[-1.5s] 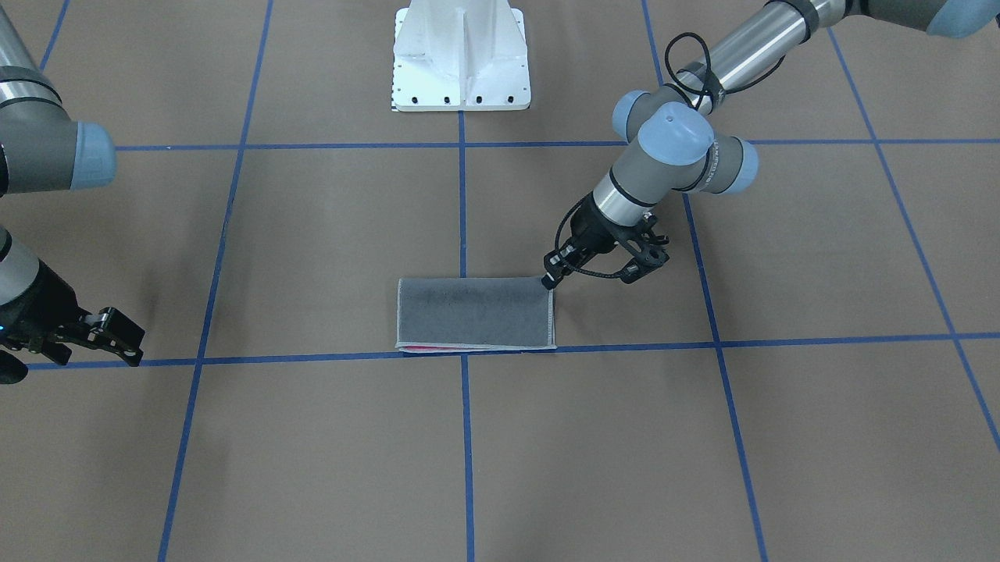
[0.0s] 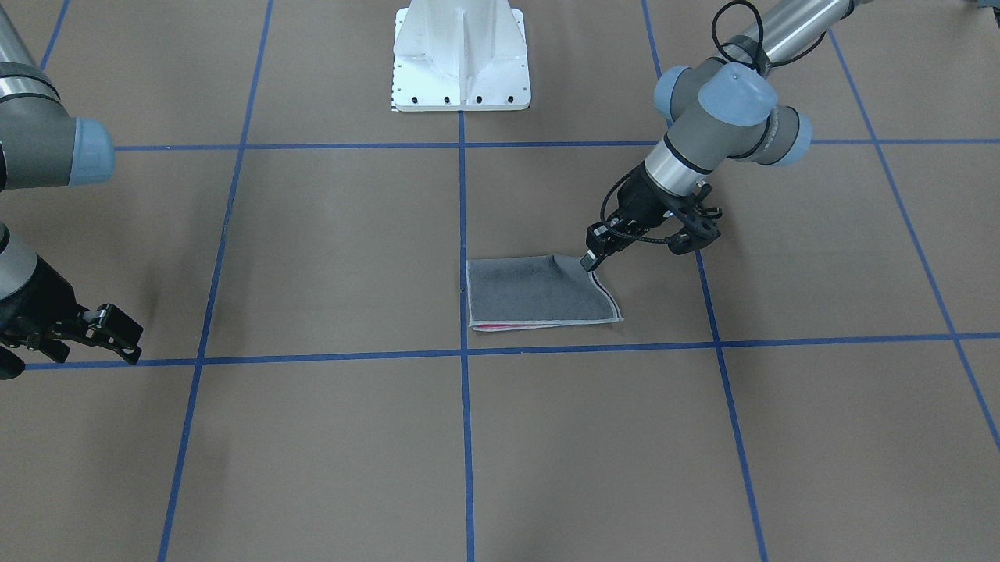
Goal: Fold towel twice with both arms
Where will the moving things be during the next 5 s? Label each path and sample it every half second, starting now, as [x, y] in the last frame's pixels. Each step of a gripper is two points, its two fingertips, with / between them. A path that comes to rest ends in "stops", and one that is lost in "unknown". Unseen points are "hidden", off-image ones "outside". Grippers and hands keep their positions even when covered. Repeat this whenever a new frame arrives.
grey and pink towel: [542, 293] [529, 293] [517, 292] [505, 289] [498, 290] [493, 292] stops
robot's left gripper: [586, 267]/[585, 267] [557, 267]/[557, 267] [518, 251]/[517, 251] [494, 253]/[494, 253] [476, 263]/[476, 263] [465, 265]/[464, 265] [456, 274]/[455, 274] [450, 281]/[449, 281] [444, 283]/[441, 284] [448, 278]/[410, 283] [498, 272]/[447, 277]

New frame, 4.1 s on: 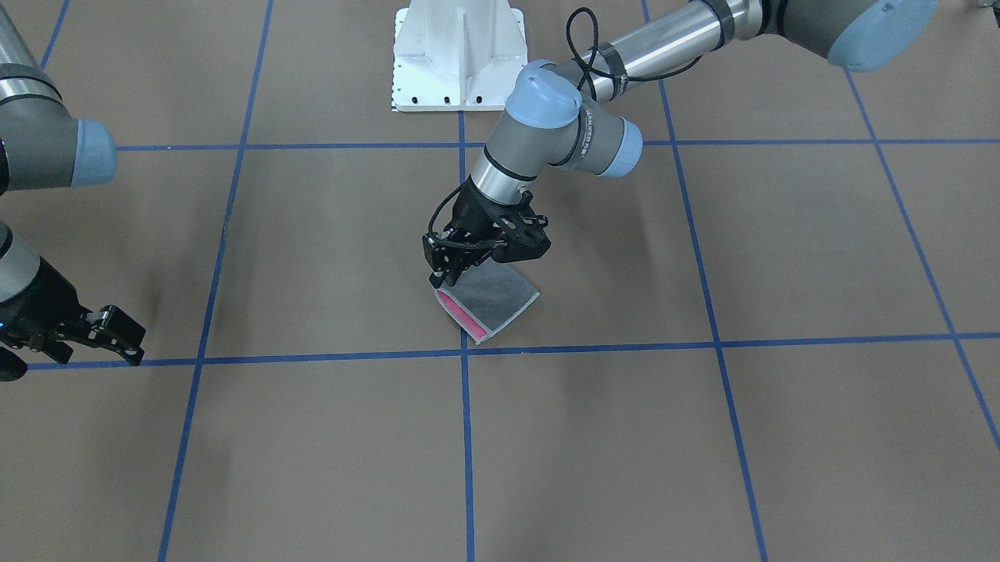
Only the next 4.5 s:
robot's left gripper: [443, 283]/[435, 284] [454, 276]/[409, 281] [524, 270]/[471, 273] [706, 286]/[650, 278] [903, 289]/[840, 273] outside outside outside outside outside
robot's right gripper: [146, 355]/[81, 353] [146, 354]/[81, 353] [120, 355]/[54, 354] outside outside outside outside stops

